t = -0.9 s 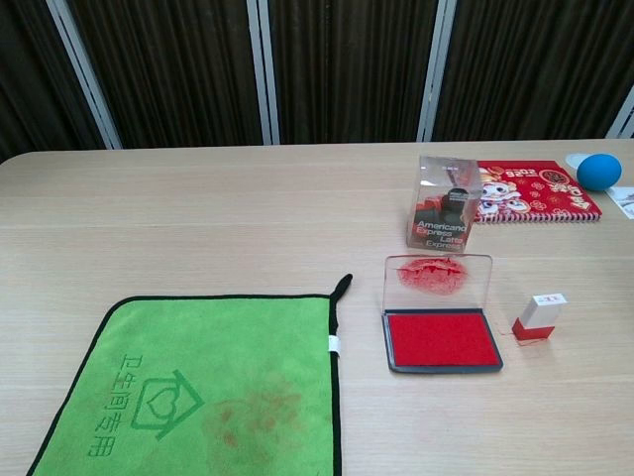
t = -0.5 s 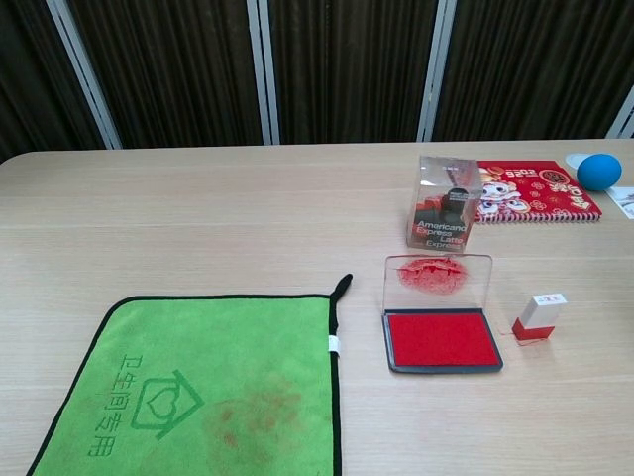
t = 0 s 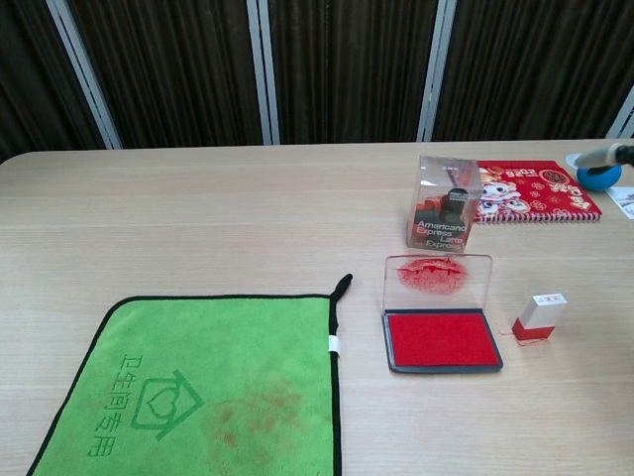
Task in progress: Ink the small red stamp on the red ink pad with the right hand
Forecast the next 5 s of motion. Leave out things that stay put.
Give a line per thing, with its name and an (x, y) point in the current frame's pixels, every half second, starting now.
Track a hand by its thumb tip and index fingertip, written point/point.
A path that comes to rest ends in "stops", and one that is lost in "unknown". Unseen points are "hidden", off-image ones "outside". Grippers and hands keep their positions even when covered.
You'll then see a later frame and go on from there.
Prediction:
small red and white stamp: (538, 317) (538, 317) (538, 317) (538, 317) (535, 312) (520, 285) (473, 278) (440, 304) (438, 327) (448, 320) (484, 280)
right robot hand: (632, 238)/(577, 164) (594, 306)/(534, 234) (561, 320)/(519, 273) (548, 320)/(519, 290) (545, 314)/(523, 292) (530, 285)/(512, 266) (482, 278)/(465, 260) (446, 304)/(429, 287) (445, 327)/(428, 311) (454, 322)/(438, 306) (493, 282)/(476, 265)

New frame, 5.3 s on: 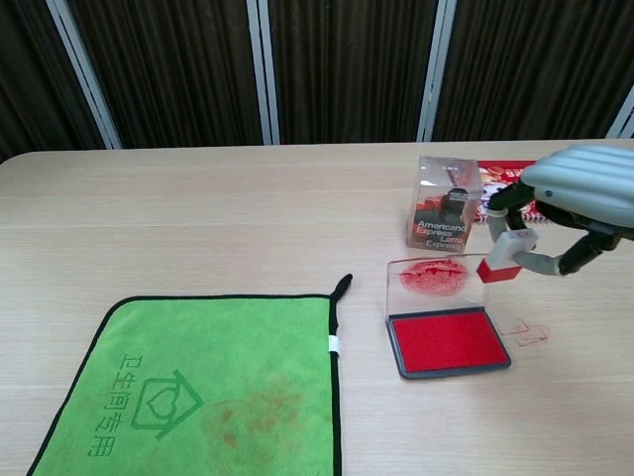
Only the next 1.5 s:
small red and white stamp: (506, 256) (565, 290) (568, 315) (566, 318)
right robot hand: (516, 258)/(499, 240) (574, 291)/(559, 276) (579, 316)/(563, 301) (588, 337)/(550, 296)

